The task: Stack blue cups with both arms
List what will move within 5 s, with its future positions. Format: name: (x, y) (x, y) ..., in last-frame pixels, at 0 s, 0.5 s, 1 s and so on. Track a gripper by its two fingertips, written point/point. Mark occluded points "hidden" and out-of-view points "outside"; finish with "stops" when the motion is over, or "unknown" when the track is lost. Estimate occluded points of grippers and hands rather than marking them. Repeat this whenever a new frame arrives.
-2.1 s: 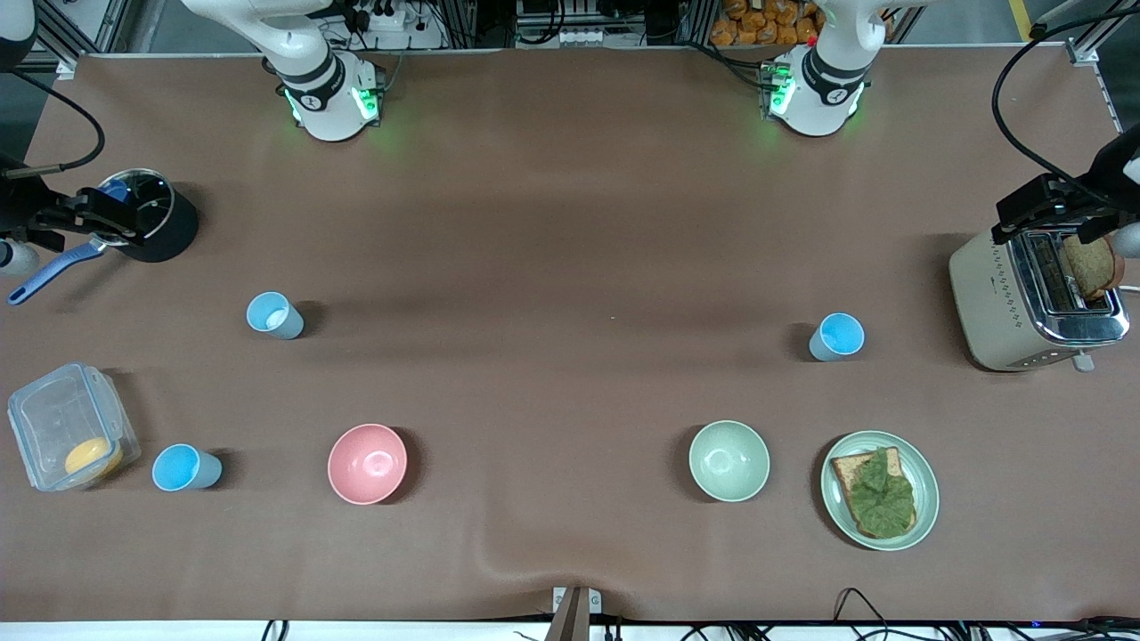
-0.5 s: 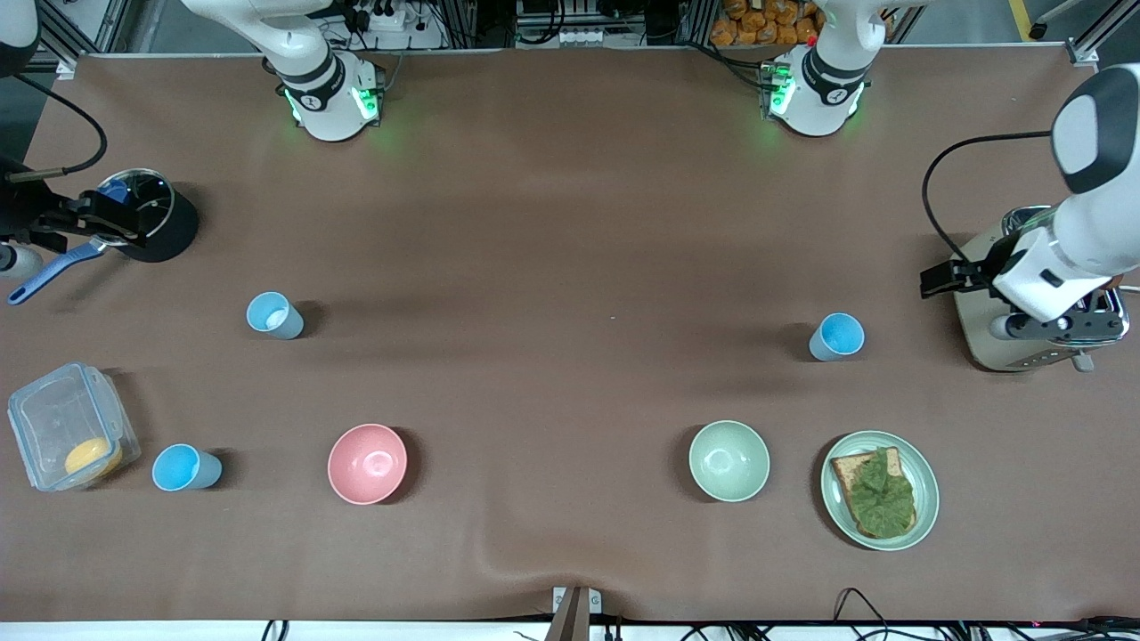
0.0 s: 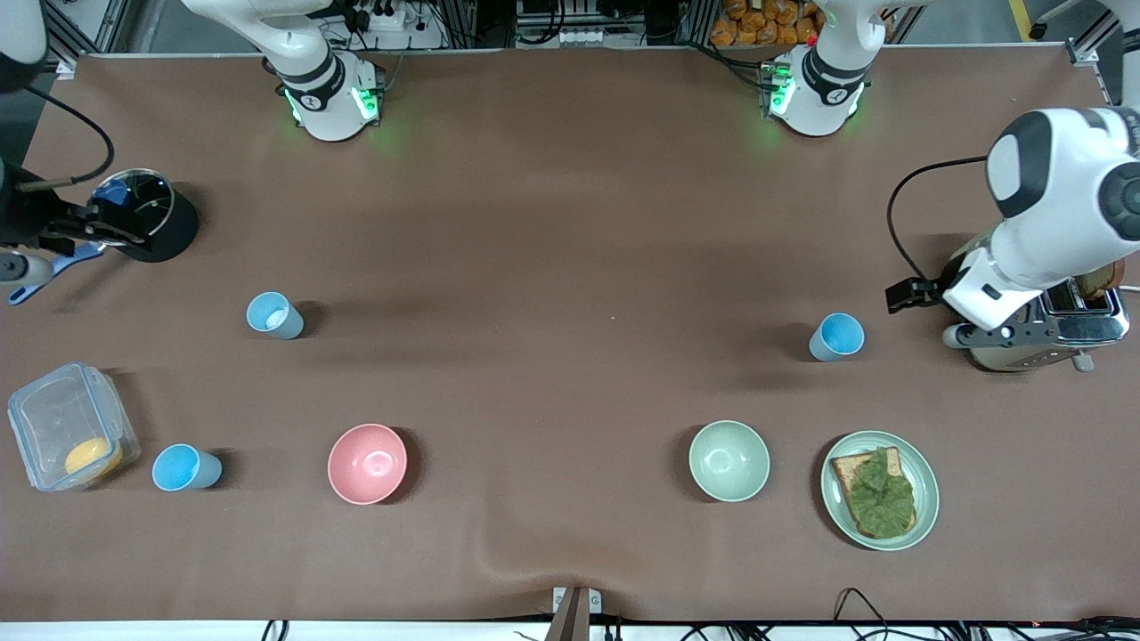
pale blue cup: (274, 315) (274, 315) (274, 315) (274, 315) (274, 315) (274, 315) (319, 314) (386, 312) (452, 310) (498, 312) (515, 315)
bright blue cup: (837, 337) (837, 337) (837, 337) (837, 337) (837, 337) (837, 337) (853, 330) (877, 320) (901, 309) (913, 300) (911, 292)
robot's left gripper: (892, 310)/(949, 308) (874, 315)/(928, 313) (857, 320)/(908, 318) (843, 332)/(891, 330) (836, 335)/(882, 333) (838, 335)/(865, 335) (846, 342)/(847, 342) (888, 348)/(890, 348) (927, 319)/(929, 319) (939, 303)/(941, 303) (936, 298)/(938, 298)
robot's right gripper: (77, 250)/(149, 246) (140, 285)/(202, 281) (191, 303)/(245, 299) (231, 305)/(280, 301) (267, 314)/(313, 310) (280, 312)/(313, 310) (293, 312)/(294, 312) (327, 309)/(328, 309) (452, 297)/(453, 297) (526, 307)/(527, 307) (527, 310)/(540, 314)

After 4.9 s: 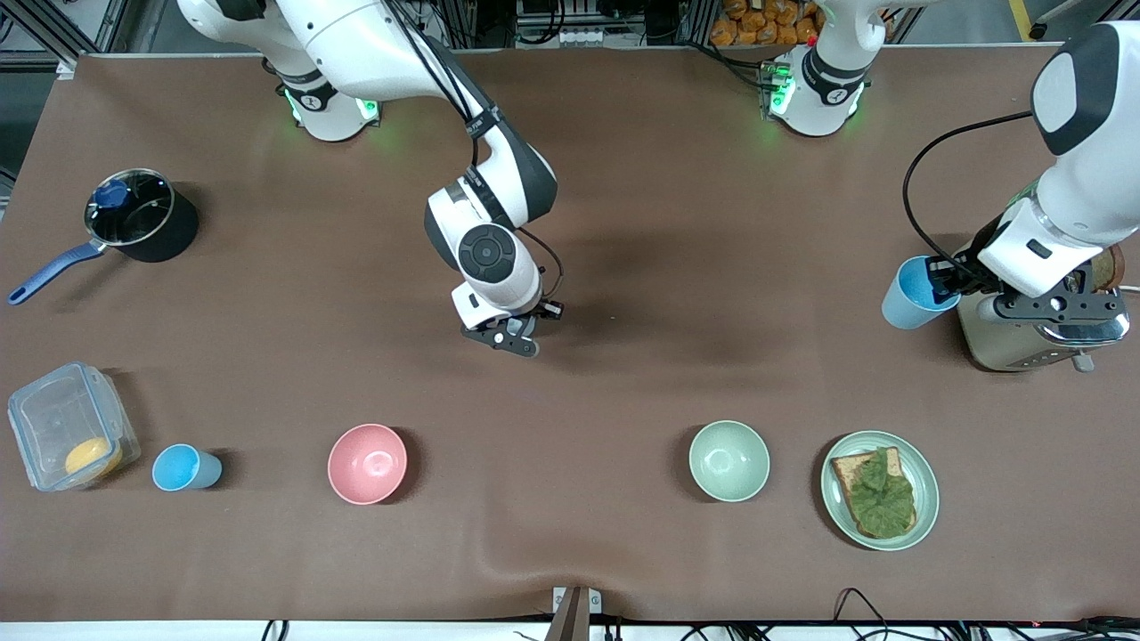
bright blue cup: (917, 294) (888, 287) (794, 272) (646, 256) (544, 272) (512, 292) (510, 299) stops
robot's left gripper: (938, 299)/(940, 299) (910, 293)/(912, 293) (819, 277)/(821, 277) (654, 241)/(656, 241) (553, 265)/(555, 264) (521, 284)/(522, 284) (521, 291)/(522, 290) (519, 296)/(527, 292) (516, 330)/(557, 307) (682, 355)/(736, 325) (843, 333)/(910, 318)
robot's right gripper: (529, 310)/(536, 313) (502, 308)/(542, 321) (368, 320)/(421, 331) (227, 336)/(285, 340) (118, 312)/(183, 316) (62, 250)/(130, 256) (76, 250)/(144, 254) stops

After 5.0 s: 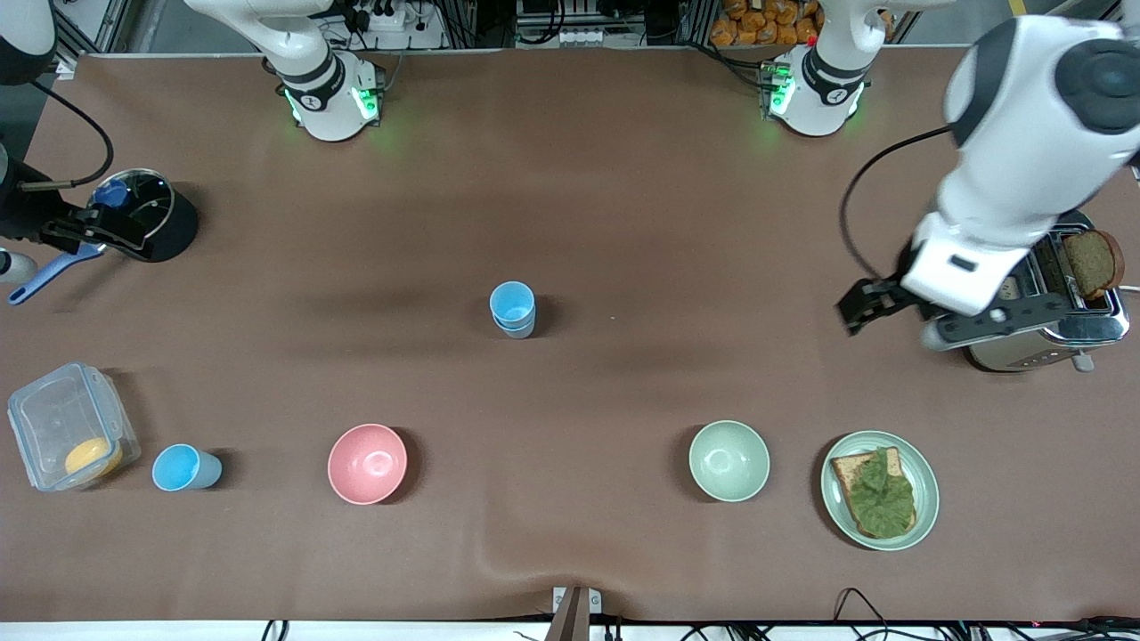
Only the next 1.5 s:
robot's left gripper: (852, 330)/(919, 315) (921, 286)/(994, 278) (950, 260)/(1032, 256) (946, 263)/(1026, 261)

